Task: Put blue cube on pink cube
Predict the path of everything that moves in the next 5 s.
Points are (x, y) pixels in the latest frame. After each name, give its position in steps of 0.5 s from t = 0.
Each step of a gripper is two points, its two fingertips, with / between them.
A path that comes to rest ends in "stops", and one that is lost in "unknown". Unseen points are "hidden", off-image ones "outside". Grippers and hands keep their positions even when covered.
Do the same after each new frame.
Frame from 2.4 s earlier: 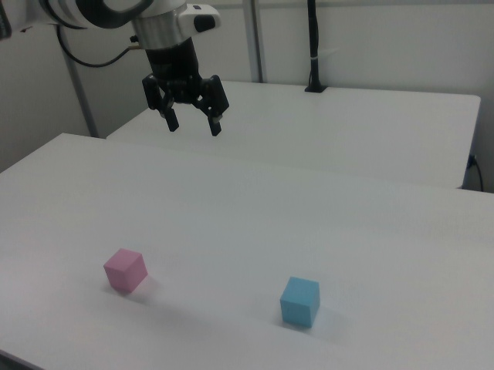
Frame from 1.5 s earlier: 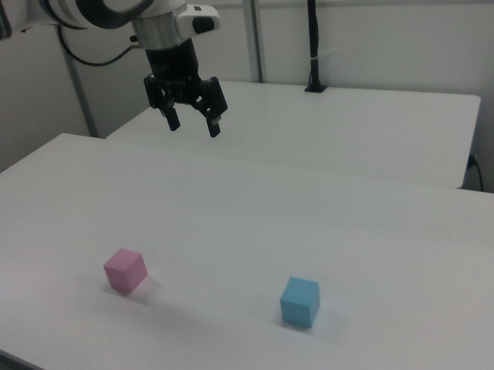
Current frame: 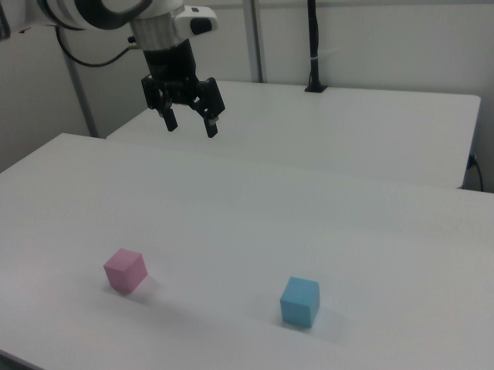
gripper: (212, 136)/(176, 130) (212, 138)/(175, 133) (212, 140)/(175, 135) (212, 140)/(175, 135) (217, 147)/(178, 142) (258, 182)/(214, 177) (293, 224)/(250, 218) (314, 278)/(272, 269) (320, 296)/(279, 287) (318, 302)/(277, 292) (315, 303)/(286, 296)

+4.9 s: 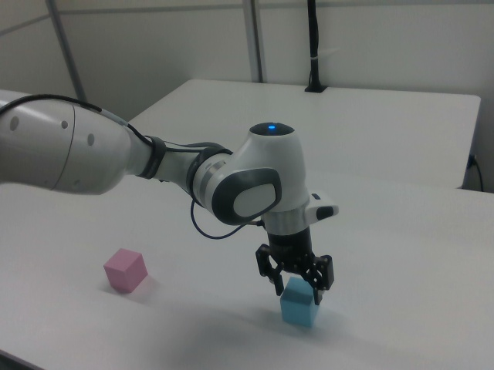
blue cube: (300, 302) (292, 290) (245, 253) (178, 201) (148, 213) (118, 224) (115, 233) (118, 241) (119, 247) stops
gripper: (318, 302)/(283, 294) (306, 296)/(286, 291) (267, 253)/(246, 249) (180, 197)/(161, 192) (127, 191)/(110, 186) (116, 219)/(100, 214) (126, 236)/(109, 232) (122, 241)/(106, 238) (132, 237)/(100, 232) (148, 213)/(118, 206) (196, 134)/(164, 125)

